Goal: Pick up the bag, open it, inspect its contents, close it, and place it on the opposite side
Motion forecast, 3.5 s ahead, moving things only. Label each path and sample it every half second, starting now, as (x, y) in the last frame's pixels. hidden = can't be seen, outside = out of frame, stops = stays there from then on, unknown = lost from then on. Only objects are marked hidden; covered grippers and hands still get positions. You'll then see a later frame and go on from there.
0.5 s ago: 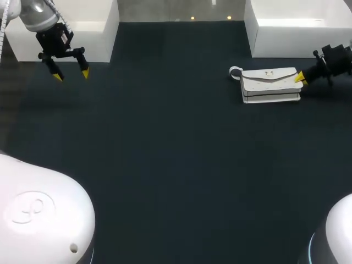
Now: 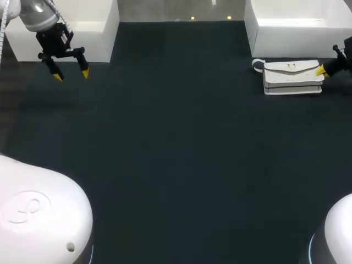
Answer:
white handbag: (292, 78) (297, 73) (301, 69) stops
robot's right gripper: (320, 74) (328, 69) (329, 66) (329, 66) (335, 66) (347, 60) (332, 54) (318, 56)

